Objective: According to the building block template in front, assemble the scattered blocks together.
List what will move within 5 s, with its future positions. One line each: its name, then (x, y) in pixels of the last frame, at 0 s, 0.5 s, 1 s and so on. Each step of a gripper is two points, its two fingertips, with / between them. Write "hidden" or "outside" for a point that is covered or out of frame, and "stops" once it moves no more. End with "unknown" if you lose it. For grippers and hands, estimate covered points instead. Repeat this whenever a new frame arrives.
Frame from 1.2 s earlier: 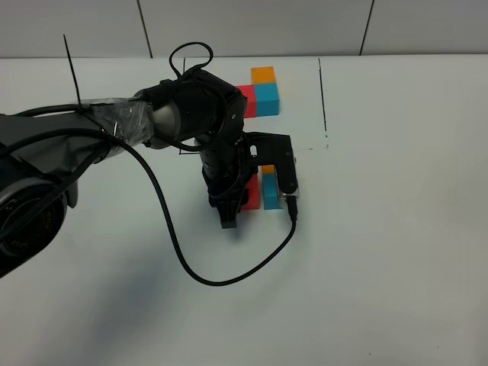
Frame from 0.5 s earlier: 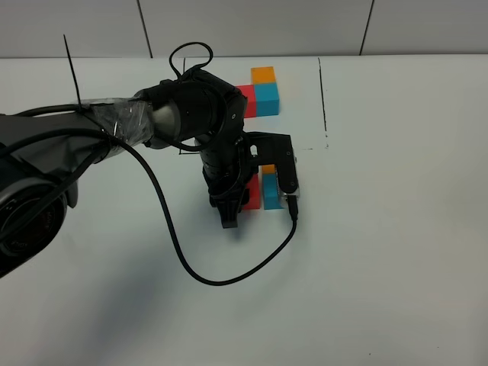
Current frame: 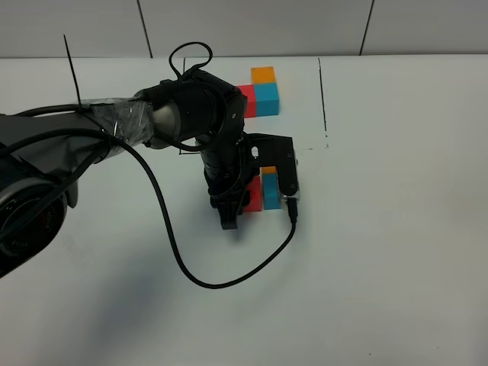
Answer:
black robot gripper: (238, 213)/(239, 185) (239, 210)/(241, 183) (239, 211)/(241, 183) (237, 214)/(238, 184) (219, 206)/(221, 176) (132, 143)/(133, 120) (46, 103)/(47, 80) outside outside outside outside

